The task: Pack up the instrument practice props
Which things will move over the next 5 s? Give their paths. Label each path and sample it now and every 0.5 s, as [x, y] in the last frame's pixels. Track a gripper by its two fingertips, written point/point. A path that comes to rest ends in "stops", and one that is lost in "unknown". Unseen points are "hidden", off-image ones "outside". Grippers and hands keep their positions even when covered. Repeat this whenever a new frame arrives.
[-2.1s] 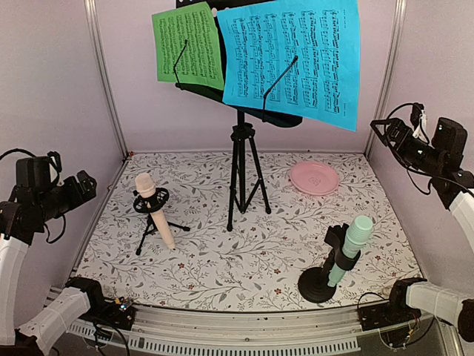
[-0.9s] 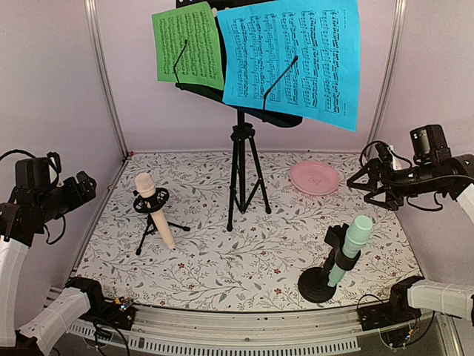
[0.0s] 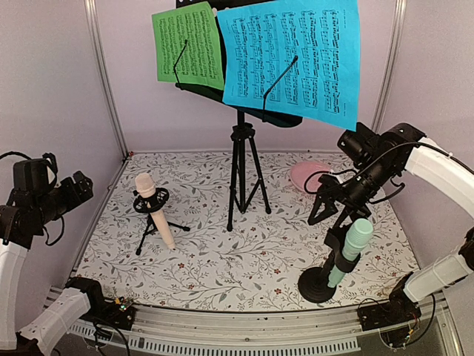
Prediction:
mint green toy microphone: [350, 251] [352, 256] [350, 250] [333, 231] [316, 212] [299, 204] [288, 204] [285, 204] stops
black round-base microphone stand: [327, 267] [328, 269] [327, 267] [311, 252] [296, 237] [281, 229] [273, 226] stops
robot's right gripper: [310, 224]/[333, 233] [310, 237]/[338, 244] [318, 241]/[337, 244] [317, 230]/[333, 232] [293, 209]/[309, 212] [272, 198]/[287, 201] [261, 197]/[279, 199] [259, 192]/[283, 194] [258, 175]/[282, 179] [270, 157]/[294, 164] [307, 150]/[331, 154]

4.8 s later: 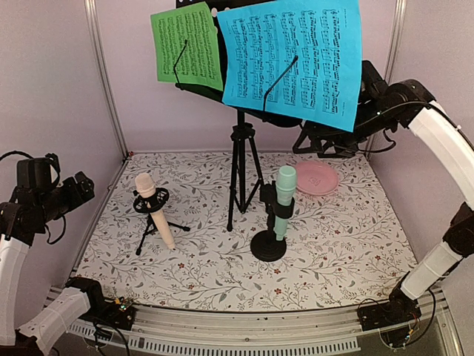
mint green toy microphone: [284, 201] [284, 201] [284, 201] [284, 201] [284, 201] [284, 201] [284, 201] [285, 204] [286, 217] [284, 227] [282, 228]
black round-base microphone stand: [272, 224] [272, 224] [272, 224] [272, 224] [272, 224] [272, 224] [272, 224] [273, 228] [269, 246] [268, 257] [267, 258]
robot's left gripper: [69, 198]/[94, 183] [73, 198]/[97, 184] [75, 198]/[99, 184] [77, 197]/[102, 184] [77, 197]/[102, 184] [76, 176]/[97, 164] [88, 154]/[107, 141] [121, 148]/[136, 142] [185, 170]/[198, 185] [228, 195]/[234, 228] [244, 218]/[243, 253]
robot's right gripper: [294, 150]/[318, 155] [326, 174]/[344, 172] [311, 222]/[321, 203] [287, 230]/[301, 206] [279, 212]/[294, 193] [276, 209]/[290, 193] [274, 208]/[287, 195] [276, 213]/[285, 200] [280, 228]/[282, 214] [279, 241]/[277, 225] [278, 243]/[276, 226]

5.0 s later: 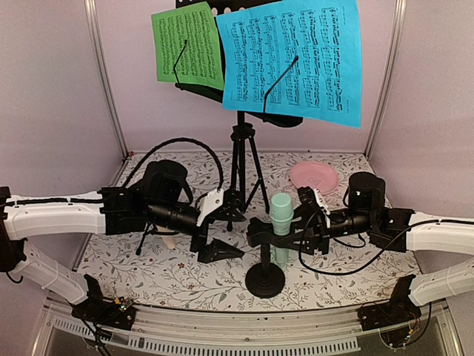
mint green toy microphone: [281, 228] [284, 230] [285, 231] [286, 231] [287, 233] [290, 238] [290, 238] [295, 239] [297, 237] [299, 218] [304, 194]
robot's left gripper: [244, 220]/[243, 255] [250, 222]/[250, 255] [264, 221]/[263, 248] [269, 225]/[268, 250] [269, 229]/[269, 249] [272, 231]/[272, 250] [272, 230]/[273, 249] [275, 229]/[276, 248] [276, 228]/[277, 247] [276, 226]/[278, 244] [275, 224]/[278, 242]
robot's right gripper: [278, 243]/[276, 226] [280, 244]/[278, 227] [281, 245]/[279, 228] [283, 246]/[281, 229] [283, 247]/[281, 229] [288, 253]/[285, 220] [291, 246]/[287, 213] [285, 235]/[284, 220] [286, 232]/[286, 217] [290, 211]/[289, 195] [297, 182]/[297, 165]

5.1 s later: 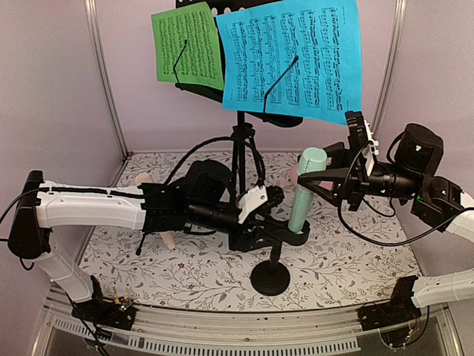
mint green toy microphone: [304, 191] [324, 164] [346, 181] [343, 203] [339, 219] [339, 229] [337, 238] [333, 244] stops
robot's left gripper: [275, 224]/[278, 242] [274, 223]/[278, 241] [271, 224]/[274, 242] [267, 225]/[271, 243] [259, 218]/[267, 252] [261, 205]/[270, 240] [240, 173]/[257, 207] [185, 125]/[216, 136] [132, 137]/[165, 135] [124, 154]/[156, 152] [120, 164]/[150, 162]
robot's right gripper: [298, 178]/[299, 161] [319, 148]/[322, 131] [340, 157]/[349, 150] [346, 169]/[356, 173] [342, 181]/[353, 186] [343, 195]/[354, 202] [335, 211]/[345, 217] [323, 222]/[333, 225] [320, 224]/[335, 227] [318, 210]/[336, 213] [320, 194]/[339, 198]

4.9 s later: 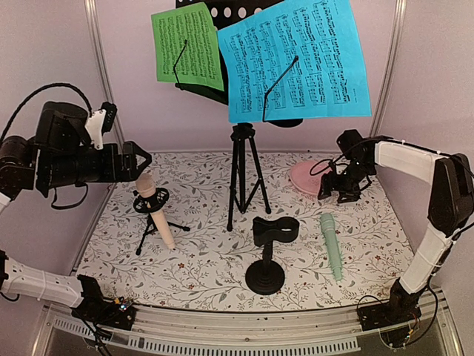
robot's left gripper: [120, 161]/[151, 159] [126, 175]/[153, 167] [127, 184]/[153, 172] [108, 171]/[136, 161] [104, 172]/[131, 168] [108, 177]/[135, 174] [119, 172]/[147, 168] [124, 173]/[149, 169] [122, 180]/[147, 176] stops
robot's right gripper: [319, 198]/[339, 202] [324, 160]/[342, 165] [324, 158]/[335, 169] [319, 152]/[324, 165] [235, 180]/[249, 196] [193, 197]/[213, 207] [185, 195]/[206, 202] [167, 191]/[184, 198] [163, 190]/[174, 198] [161, 198]/[171, 204] [157, 199]/[166, 205]

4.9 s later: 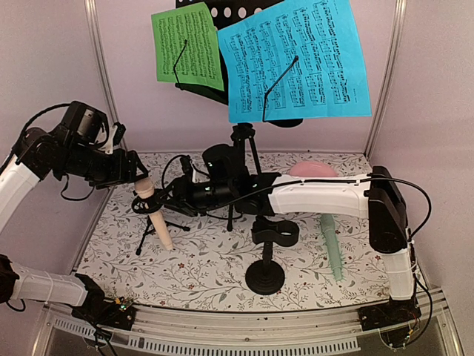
peach toy microphone: [154, 211] [154, 211] [158, 209] [162, 206] [161, 207] [159, 207] [158, 208] [158, 208] [160, 206] [160, 197] [159, 189]
robot's left gripper: [124, 179]/[147, 174] [126, 179]/[148, 174] [127, 179]/[149, 175] [128, 177]/[150, 173] [133, 175]/[154, 172] [132, 180]/[155, 178] [136, 182]/[158, 181] [139, 186]/[158, 185] [144, 186]/[156, 185] [144, 178]/[156, 177] [139, 166]/[152, 164]
robot's right gripper: [157, 198]/[166, 204] [158, 201]/[165, 206] [166, 195]/[173, 199] [170, 194]/[180, 200] [166, 199]/[177, 206] [162, 197]/[172, 204] [160, 194]/[168, 201] [163, 196]/[169, 202] [166, 195]/[171, 200] stops

